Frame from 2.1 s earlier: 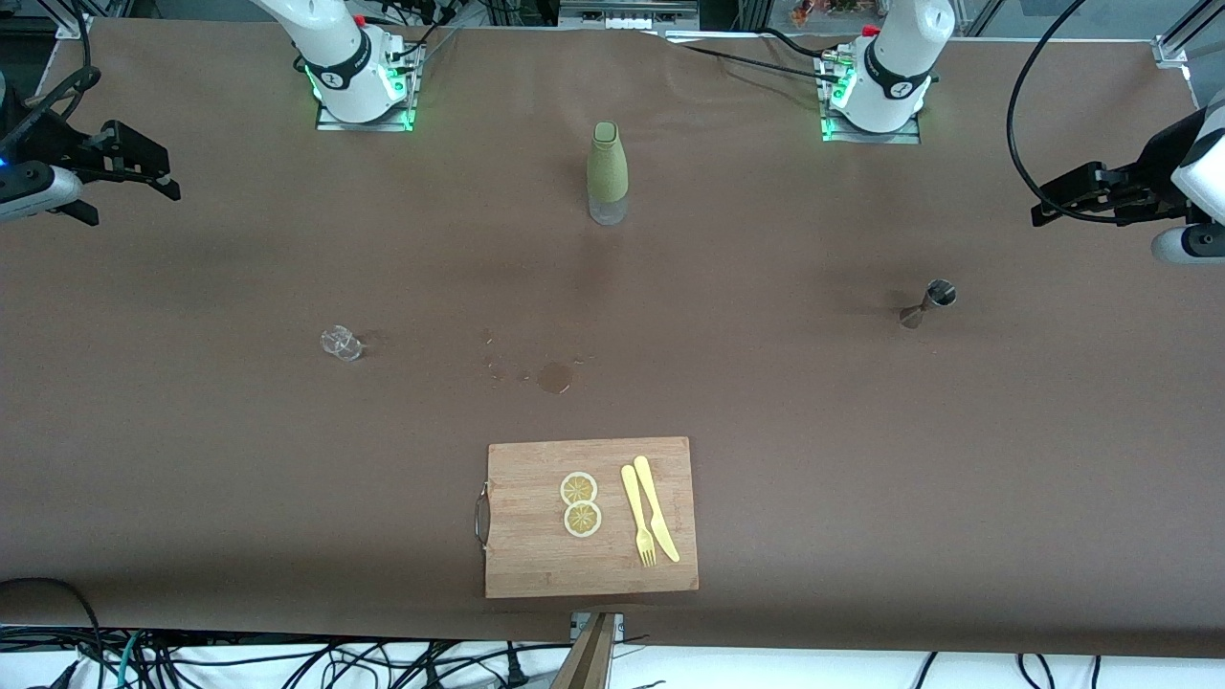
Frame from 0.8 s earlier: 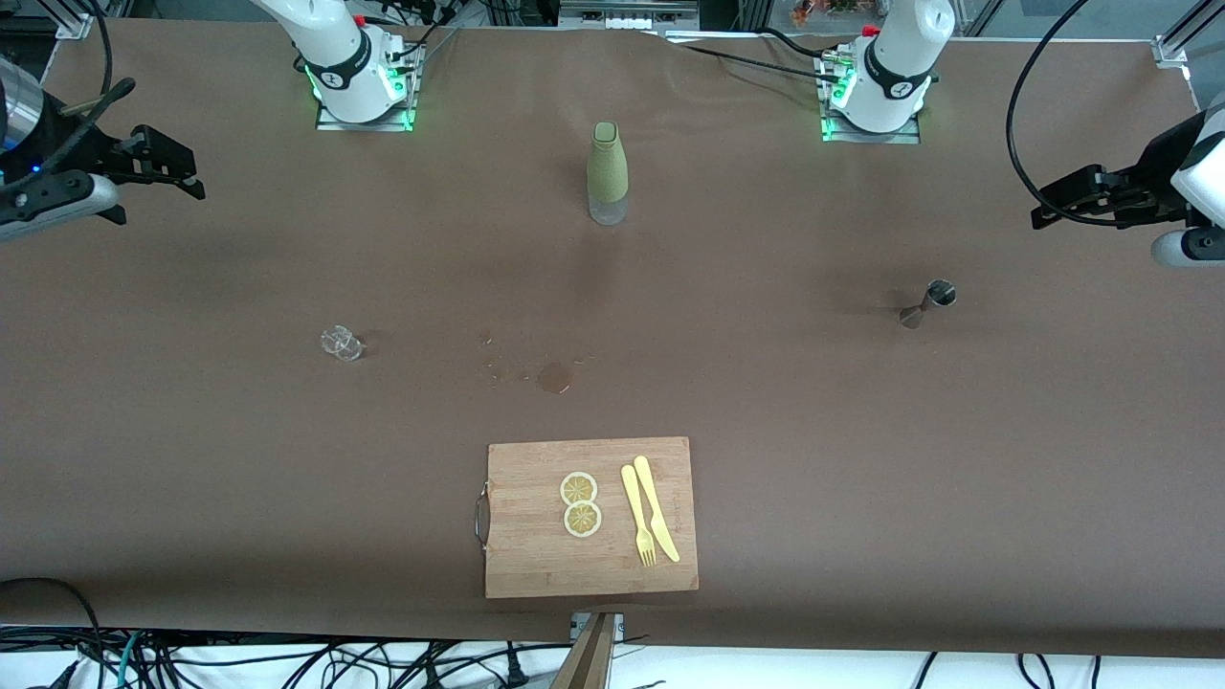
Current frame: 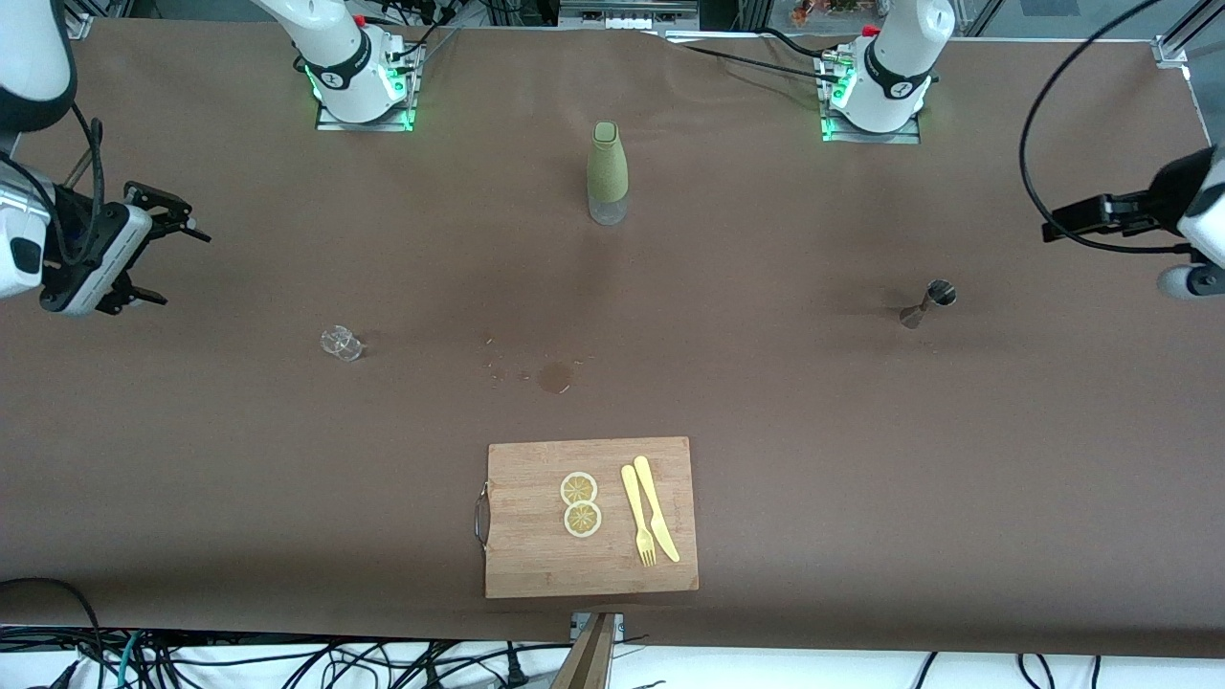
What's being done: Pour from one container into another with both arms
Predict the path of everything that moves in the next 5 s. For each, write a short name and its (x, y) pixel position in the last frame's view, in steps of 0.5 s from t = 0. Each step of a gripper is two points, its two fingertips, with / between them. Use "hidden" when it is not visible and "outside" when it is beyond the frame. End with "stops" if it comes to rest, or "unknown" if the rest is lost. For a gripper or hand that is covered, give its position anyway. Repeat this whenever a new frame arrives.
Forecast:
robot's left gripper: (1045, 233)/(1118, 227) (1066, 243)/(1113, 266) (1065, 238)/(1071, 290) (1043, 245)/(1030, 300) (1001, 262)/(997, 313) (965, 280)/(970, 328) (939, 290)/(945, 337) (925, 289)/(929, 335) (919, 289)/(922, 335) (917, 291)/(918, 328) (915, 294)/(917, 321)
robot's right gripper: (162, 298)/(203, 241) (214, 343)/(228, 282) (259, 368)/(263, 313) (286, 365)/(285, 316) (317, 372)/(318, 326) (341, 378)/(343, 331) (359, 379)/(360, 333) (364, 376)/(364, 331) (370, 365)/(370, 341) (372, 357)/(372, 351) (386, 361)/(385, 355)

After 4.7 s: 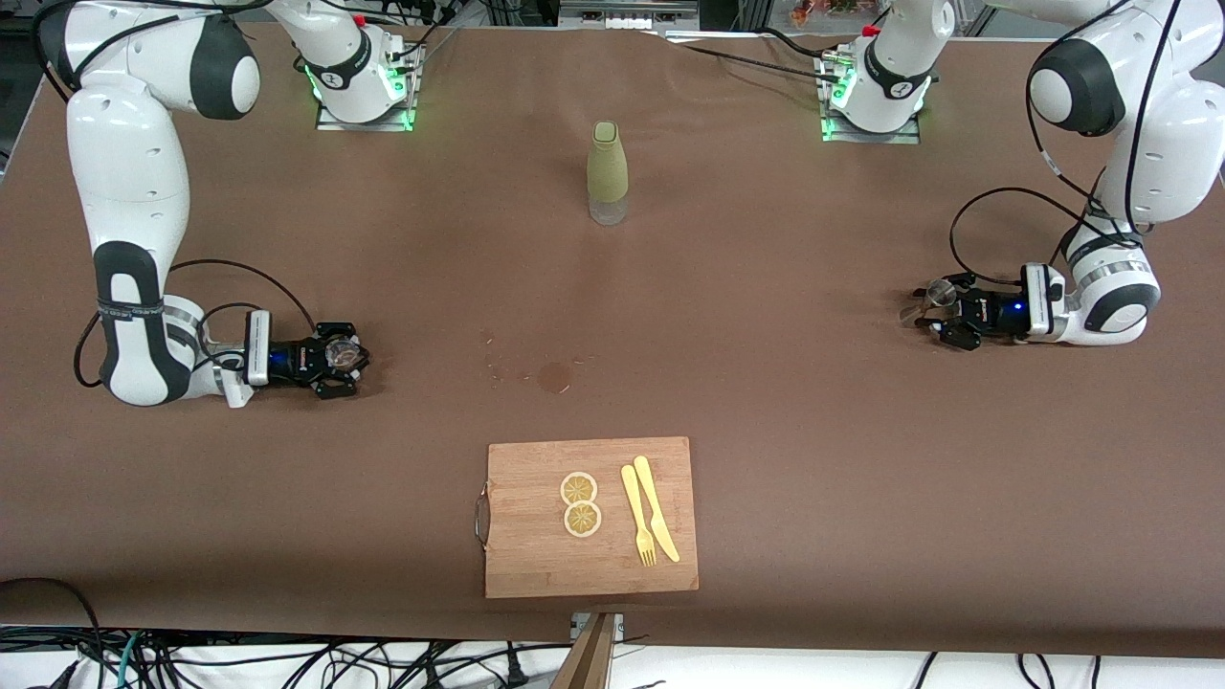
small clear glass: (344, 356) (363, 360) (381, 367) (400, 375) (421, 378) (449, 374) (484, 362) (510, 352) (529, 340) stops
metal jigger: (928, 304) (928, 304) (913, 309) (889, 316) (796, 336) (696, 346) (616, 338) (571, 330) (557, 337) stops
robot's left gripper: (914, 294)/(916, 322) (914, 301)/(914, 313) (914, 302)/(914, 312) (888, 312)/(887, 322) (792, 336)/(791, 346) (679, 347)/(679, 358) (603, 336)/(604, 347) (569, 331)/(569, 342) (549, 337)/(550, 348) stops
robot's right gripper: (376, 360)/(376, 354) (398, 363)/(397, 356) (420, 379)/(419, 371) (436, 384)/(436, 376) (451, 388)/(451, 380) (480, 385)/(481, 376) (510, 374)/(510, 366) (534, 366)/(535, 358) (549, 355)/(549, 347) (540, 353)/(541, 345) (531, 351)/(531, 343)

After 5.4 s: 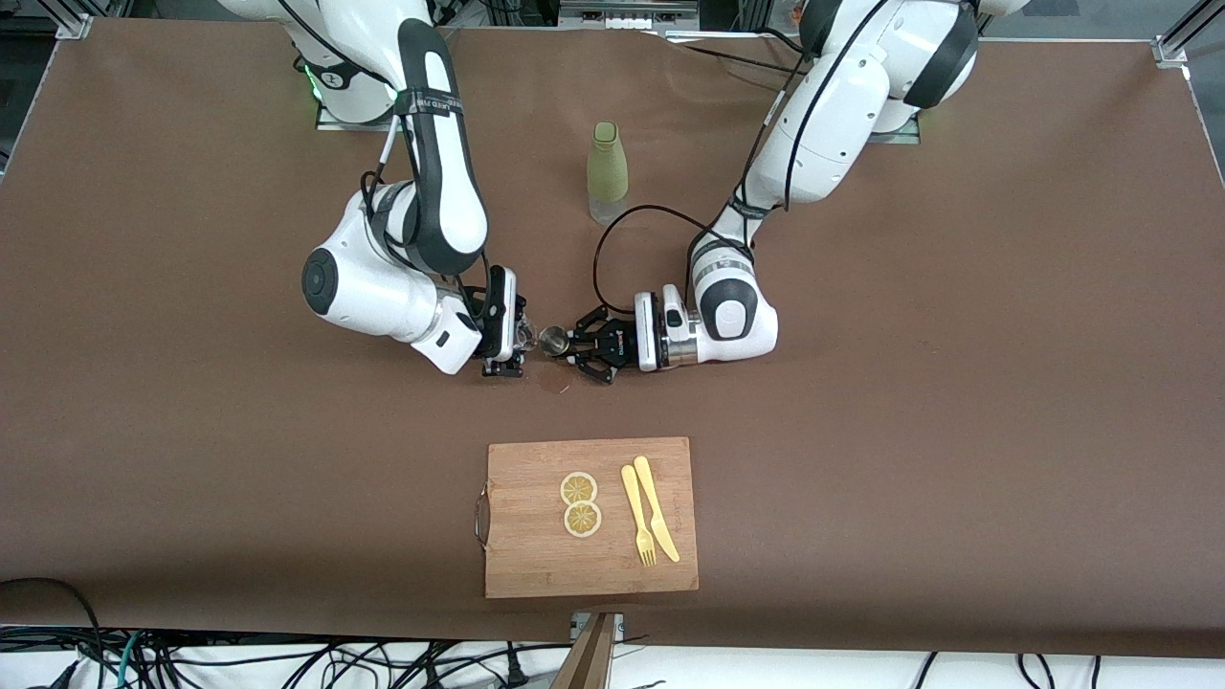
small clear glass: (521, 333) (523, 332) (526, 332) (530, 332) (542, 335) (542, 335) (536, 332) (531, 325) (512, 325) (454, 335) (396, 345)
metal jigger: (555, 344) (555, 344) (555, 344) (555, 344) (555, 344) (555, 344) (554, 345) (566, 355) (626, 359) (734, 337) (843, 315)
robot's left gripper: (551, 345)/(552, 356) (550, 346)/(551, 357) (551, 346)/(551, 358) (551, 347)/(552, 358) (551, 347)/(552, 358) (551, 347)/(552, 358) (549, 347)/(550, 358) (554, 352)/(554, 363) (608, 373)/(610, 384) (700, 348)/(701, 360) (858, 323)/(859, 334)
robot's right gripper: (532, 348)/(532, 341) (536, 343)/(537, 336) (532, 346)/(533, 339) (534, 349)/(534, 341) (540, 351)/(540, 344) (534, 352)/(534, 345) (533, 345)/(534, 337) (533, 334)/(534, 327) (544, 334)/(545, 325) (498, 347)/(499, 338) (438, 349)/(437, 340)

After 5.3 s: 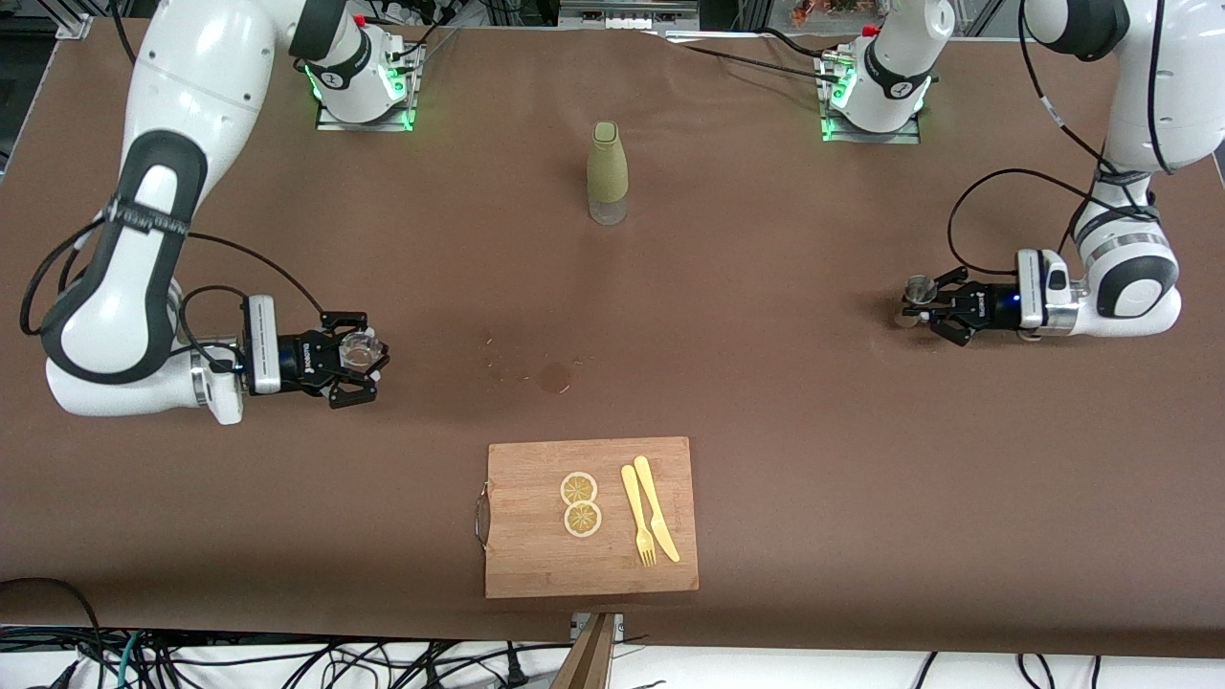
small clear glass: (358, 352) (367, 353) (376, 354) stops
robot's left gripper: (903, 301)/(903, 312) (914, 291)/(914, 302) (918, 298)/(919, 308) (920, 299)/(920, 310) (967, 298)/(965, 339) (1031, 298)/(1028, 348) (1020, 304)/(1036, 346) (981, 288)/(1022, 320) (981, 248)/(1047, 260) (998, 210)/(1070, 211) (1010, 209)/(1085, 209)
robot's right gripper: (399, 358)/(398, 350) (398, 356)/(397, 349) (410, 358)/(409, 351) (413, 361)/(411, 347) (412, 372)/(408, 343) (396, 379)/(393, 344) (364, 391)/(362, 345) (311, 414)/(310, 365) (229, 384)/(235, 323) (135, 332)/(165, 270) (77, 271)/(143, 225)

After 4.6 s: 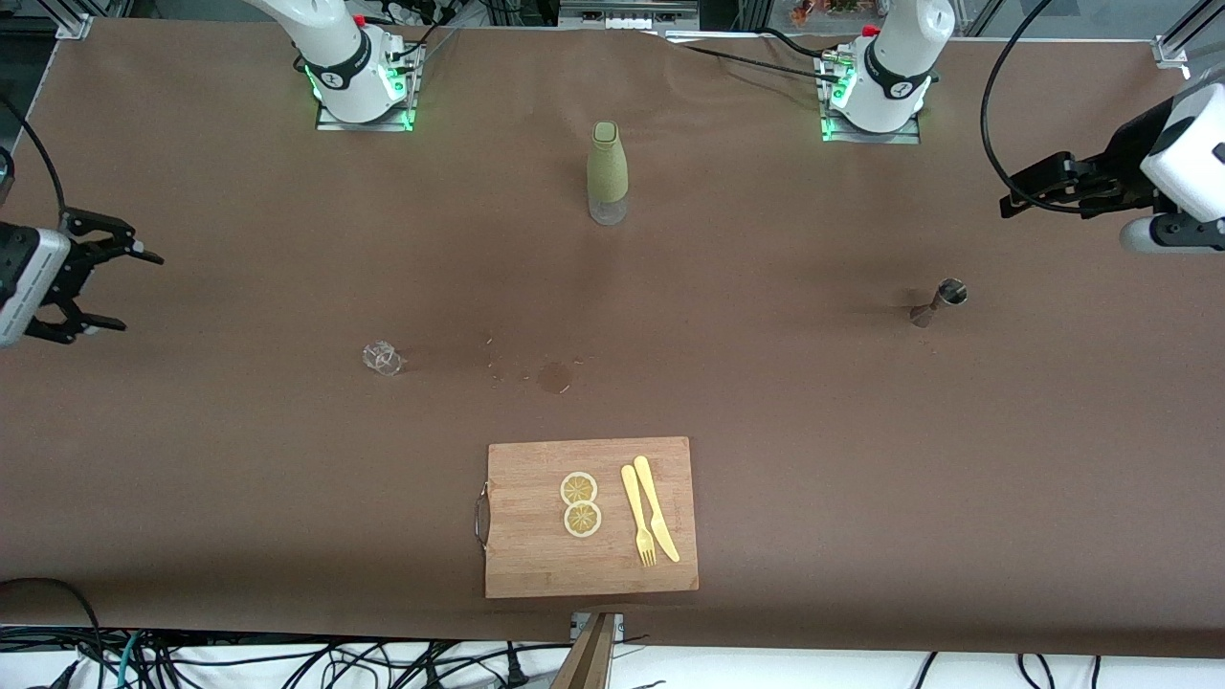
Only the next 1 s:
robot's right gripper: (123, 324)/(158, 263) (75, 260)/(144, 217) (74, 226)/(150, 193)

